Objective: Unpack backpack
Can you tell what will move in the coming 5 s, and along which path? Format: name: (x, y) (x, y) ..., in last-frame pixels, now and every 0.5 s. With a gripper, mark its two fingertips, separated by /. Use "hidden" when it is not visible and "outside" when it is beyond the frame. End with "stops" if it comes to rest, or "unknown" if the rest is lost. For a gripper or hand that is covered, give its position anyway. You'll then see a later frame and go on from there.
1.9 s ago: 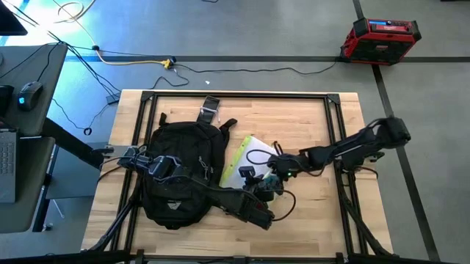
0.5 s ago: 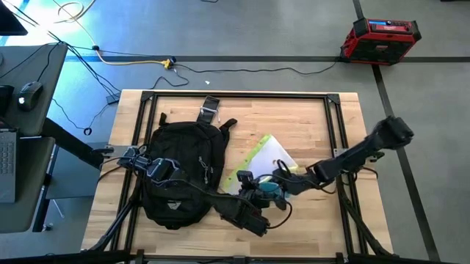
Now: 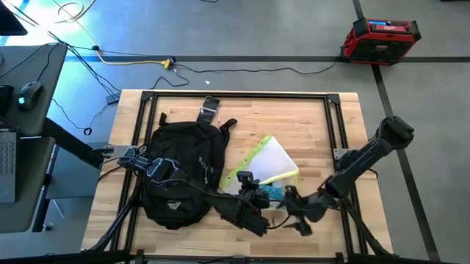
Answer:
teal and white flat pack: (270, 194) (272, 194) (261, 186) (255, 183) (250, 181) (251, 182) stops
right gripper: (273, 193)/(272, 202) (275, 193)/(273, 202) (264, 188)/(265, 196) (258, 186)/(259, 194) (252, 184)/(254, 192) (265, 182)/(266, 195) (278, 181)/(278, 198) (288, 179)/(288, 199) (287, 176)/(287, 190) stops

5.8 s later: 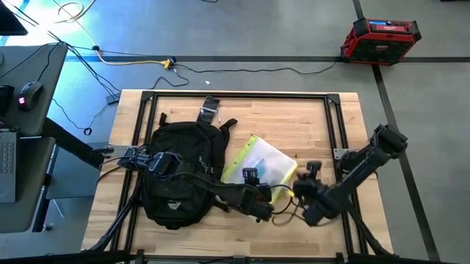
teal and white flat pack: (258, 181) (257, 183) (256, 184) (255, 184) (254, 185) (252, 185) (250, 186) (250, 186) (248, 179) (246, 173) (245, 172)
left gripper: (261, 191)/(263, 193) (257, 196)/(260, 197) (255, 197)/(257, 198) (254, 197)/(256, 198) (254, 197)/(256, 198) (254, 197)/(256, 199) (250, 206)/(259, 210) (249, 210)/(264, 217) (247, 207)/(255, 210) (241, 204)/(244, 204) (236, 203)/(239, 204)
right gripper: (294, 175)/(290, 193) (288, 182)/(285, 191) (287, 199)/(285, 206) (281, 189)/(279, 196) (276, 191)/(275, 195) (277, 185)/(276, 189) (287, 194)/(286, 198) (297, 206)/(295, 210) (296, 188)/(296, 197) (292, 171)/(294, 183) (283, 171)/(285, 180)

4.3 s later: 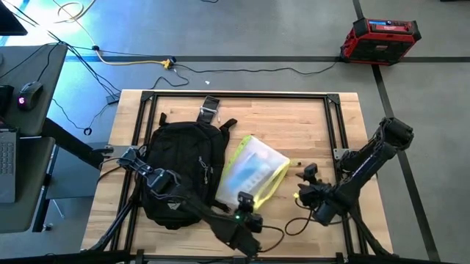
translucent zipper pouch with lime trim: (253, 174) (251, 171) (250, 171) (254, 172) (270, 171) (275, 168) (275, 168) (277, 170) (279, 173) (261, 169) (253, 172)
teal and white flat pack: (247, 174) (245, 172) (245, 172) (248, 173) (268, 175) hidden hidden hidden hidden hidden (256, 162)
left gripper: (245, 206)/(248, 207) (237, 203)/(240, 204) (236, 203)/(239, 204) (238, 199)/(240, 200) (242, 179)/(244, 181) (241, 169)/(243, 171) (241, 165)/(244, 167) (255, 154)/(257, 156) (269, 143)/(271, 145) (251, 151)/(257, 154) (225, 177)/(238, 181)
right gripper: (296, 174)/(297, 186) (286, 171)/(288, 182) (281, 172)/(283, 178) (284, 176)/(286, 179) (304, 174)/(305, 177) (312, 166)/(312, 169) (309, 167)/(309, 170) (294, 183)/(294, 186) (280, 199)/(280, 202) (268, 189)/(268, 192) (263, 185)/(264, 188)

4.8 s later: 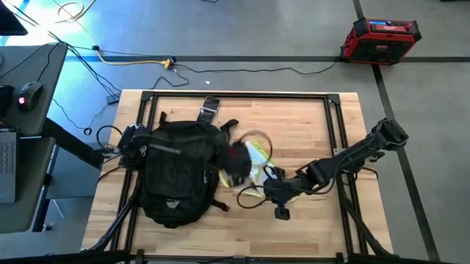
translucent zipper pouch with lime trim: (252, 169) (254, 176) (254, 181) (260, 180) (274, 179) (278, 184) (278, 184) (279, 187) stops
teal and white flat pack: (256, 161) (256, 163) (256, 170) (264, 170) (279, 169) (280, 173) (283, 174) (287, 179) (292, 183) stops
left gripper: (228, 168)/(240, 172) (221, 188)/(235, 191) (227, 190)/(237, 197) (239, 176)/(245, 183) (250, 166)/(254, 171) (253, 186)/(257, 192) (250, 205)/(257, 210) (245, 194)/(251, 201) (240, 187)/(245, 195) (237, 194)/(245, 202) (245, 194)/(248, 198)
right gripper: (263, 185)/(263, 188) (263, 185)/(265, 189) (271, 184)/(273, 189) (270, 190)/(272, 194) (274, 201)/(276, 205) (273, 198)/(275, 202) (264, 180)/(266, 185) (269, 179)/(270, 183) (273, 178)/(275, 182) (278, 180)/(279, 184) (280, 184)/(282, 187)

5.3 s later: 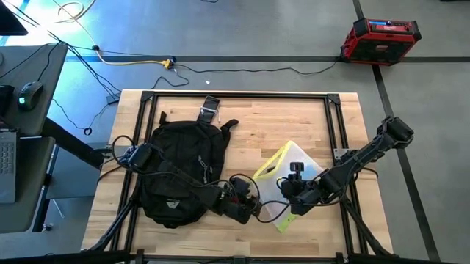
translucent zipper pouch with lime trim: (287, 186) (286, 186) (285, 186) (286, 185) (288, 184) (285, 184) (283, 185) (281, 183) (273, 175) (265, 167) (261, 172)
teal and white flat pack: (298, 180) (298, 179) (297, 179) (298, 179) (296, 178) (291, 180) (287, 182) (285, 181) (277, 174) (269, 168) (266, 174)
left gripper: (256, 197)/(258, 199) (254, 194)/(256, 196) (253, 191)/(253, 193) (255, 190)/(256, 192) (253, 182)/(255, 185) (251, 181)/(252, 184) (249, 183)/(250, 186) (247, 182)/(249, 185) (240, 177)/(242, 180) (233, 173)/(234, 175) (229, 177)/(231, 179)
right gripper: (281, 185)/(283, 188) (281, 185)/(283, 188) (281, 185)/(283, 188) (281, 185)/(282, 188) (283, 190)/(284, 194) (289, 163)/(293, 171) (291, 142)/(296, 149) (287, 147)/(290, 149) (286, 148)/(289, 150) (286, 149)/(288, 151) (290, 160)/(291, 162)

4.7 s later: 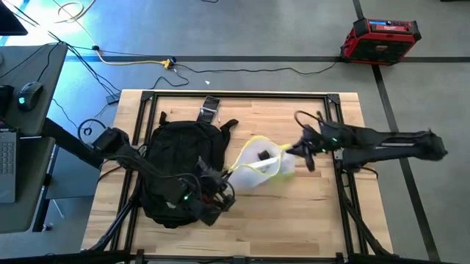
translucent zipper pouch with lime trim: (262, 164) (261, 176) (261, 190) (268, 204) (269, 207) (269, 207) (270, 207) (270, 208) (270, 208) (268, 208) (265, 208)
teal and white flat pack: (266, 166) (267, 180) (269, 195) (278, 212) (278, 215) (278, 214) (278, 215) (279, 217) (279, 217) (276, 215) (274, 213)
left gripper: (230, 171)/(231, 173) (229, 181)/(231, 184) (230, 191)/(232, 194) (239, 195)/(242, 201) (242, 190)/(247, 200) (245, 189)/(247, 193) (249, 190)/(250, 193) (252, 192)/(254, 195) (254, 195)/(255, 199) (248, 204)/(250, 208) (243, 213)/(244, 216)
right gripper: (286, 150)/(287, 152) (292, 166)/(293, 169) (297, 183)/(297, 186) (297, 197)/(297, 200) (296, 197)/(296, 200) (296, 198)/(296, 201) (297, 199)/(297, 202) (297, 200)/(297, 203) (296, 202)/(297, 206) (288, 208)/(290, 214) (279, 214)/(283, 222)

